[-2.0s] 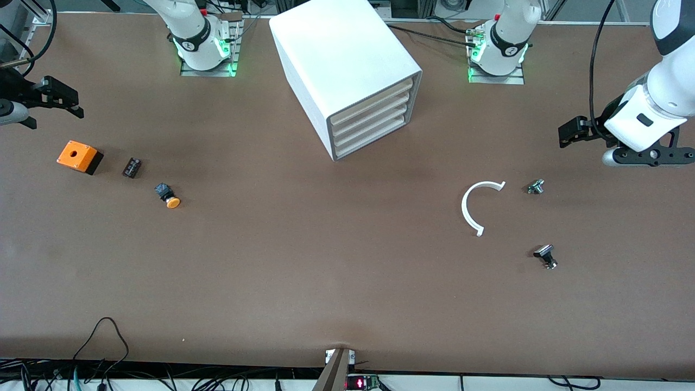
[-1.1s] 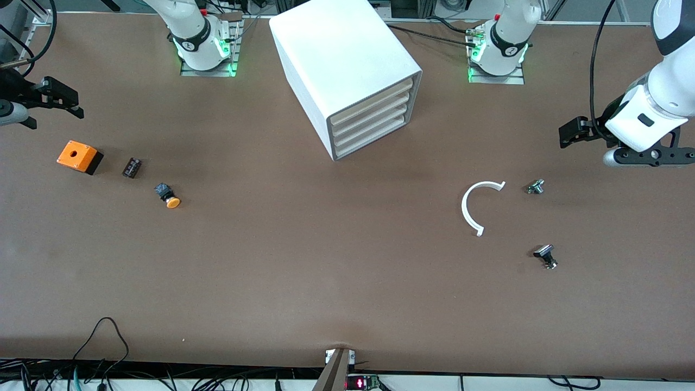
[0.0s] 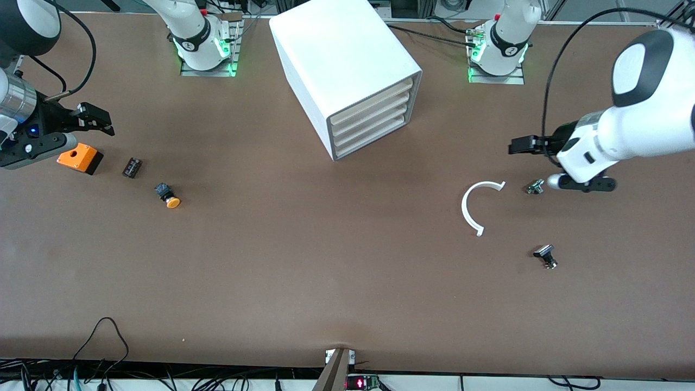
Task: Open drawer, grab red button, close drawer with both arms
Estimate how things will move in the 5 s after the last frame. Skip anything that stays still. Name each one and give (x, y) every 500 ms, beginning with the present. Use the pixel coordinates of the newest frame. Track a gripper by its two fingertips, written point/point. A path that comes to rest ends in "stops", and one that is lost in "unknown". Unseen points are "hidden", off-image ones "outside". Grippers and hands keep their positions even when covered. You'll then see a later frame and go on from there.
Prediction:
white drawer: (354, 81) (354, 81) (354, 81) (354, 81) (354, 81) (354, 81) (354, 82) (355, 83) (356, 84) (364, 100) (375, 119)
robot's left gripper: (512, 150)/(545, 152) (453, 136)/(477, 142) (403, 124)/(423, 131) (393, 114)/(407, 123) (381, 104)/(393, 115) (379, 105)/(391, 116) (378, 104)/(386, 110) (377, 101)/(380, 104) (378, 105)/(380, 107) (395, 130)/(396, 132) (398, 140)/(400, 142)
robot's right gripper: (72, 146)/(111, 133) (85, 146)/(122, 128) (91, 147)/(124, 126) (102, 162)/(132, 134) (148, 190)/(172, 155) (210, 197)/(227, 159) (267, 193)/(276, 155) (291, 195)/(297, 158) (290, 200)/(296, 163) (313, 186)/(313, 151) (348, 167)/(342, 135)

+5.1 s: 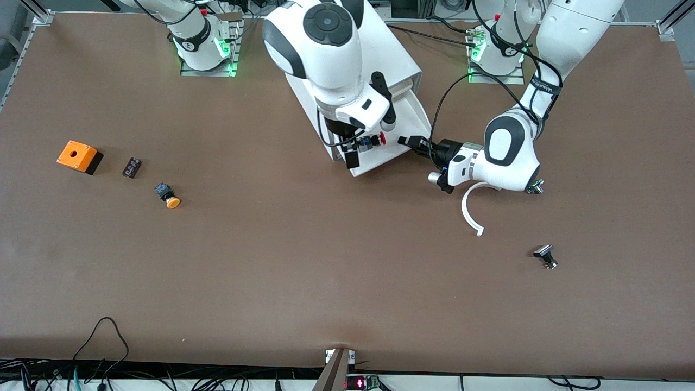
white drawer: (376, 122) (385, 137) stops
red button: (374, 140) (385, 157) stops
robot's left gripper: (398, 142)/(400, 144) (416, 167)/(427, 173) (452, 174)/(473, 183) (486, 164)/(515, 172) (528, 153)/(565, 159) (575, 144)/(619, 146) (580, 144)/(624, 146) (597, 145)/(641, 143) (607, 145)/(651, 141) stops
robot's right gripper: (352, 166)/(345, 134) (365, 161)/(356, 131) (370, 165)/(361, 136) (375, 172)/(367, 143) (375, 172)/(369, 144) (381, 166)/(376, 137) (380, 168)/(376, 139) (379, 169)/(375, 141) (380, 172)/(377, 150) (379, 172)/(376, 156) (375, 174)/(373, 164)

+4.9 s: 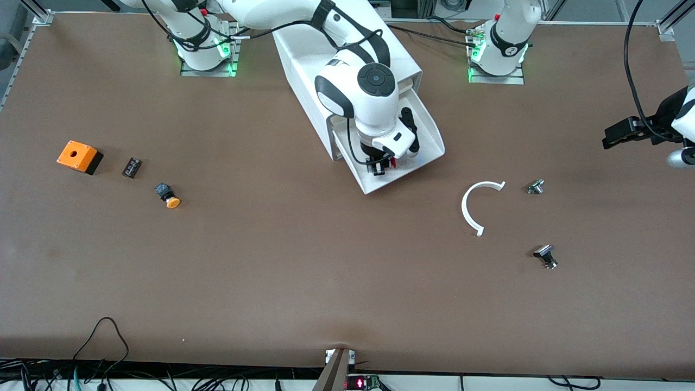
white drawer: (387, 139) (387, 139) (387, 139) (387, 139) (387, 139) (387, 139) (385, 137) (378, 125) (362, 96) (354, 81) (354, 81)
red button: (384, 162) (388, 163) (363, 174) (308, 198) (235, 217) (211, 220) (224, 211) stops
robot's left gripper: (605, 145)/(649, 141) (603, 144)/(648, 141) (578, 152)/(619, 149) (513, 178)/(549, 172) (456, 196)/(486, 186) (424, 205)/(451, 196) (408, 197)/(435, 186) (392, 176)/(418, 166) (371, 150)/(396, 138) (370, 137)/(395, 125) (374, 137)/(398, 125)
robot's right gripper: (375, 173)/(374, 163) (378, 172)/(379, 162) (352, 178)/(355, 167) (292, 202)/(301, 192) (232, 210)/(244, 205) (208, 217)/(219, 214) (216, 209)/(230, 203) (200, 215)/(230, 205) (183, 214)/(218, 204) (133, 204)/(171, 196) (64, 169)/(106, 165)

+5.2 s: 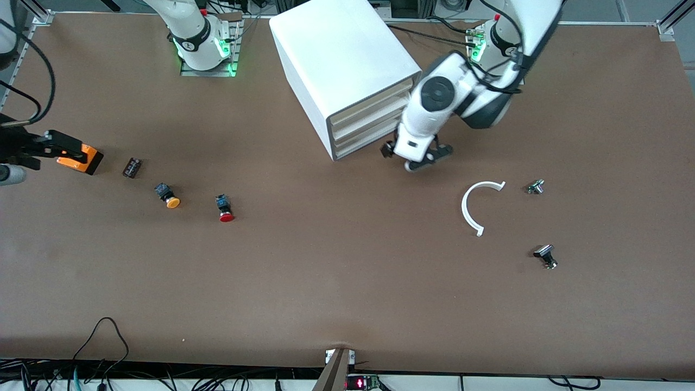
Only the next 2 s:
robot's left gripper: (389, 154)/(415, 142) (456, 177)/(487, 170) (530, 157)/(569, 151) (551, 143)/(592, 136) (576, 147)/(619, 142)
robot's right gripper: (41, 165)/(85, 160) (37, 166)/(80, 157) (38, 164)/(82, 153) (26, 160)/(72, 150) (29, 156)/(75, 147)

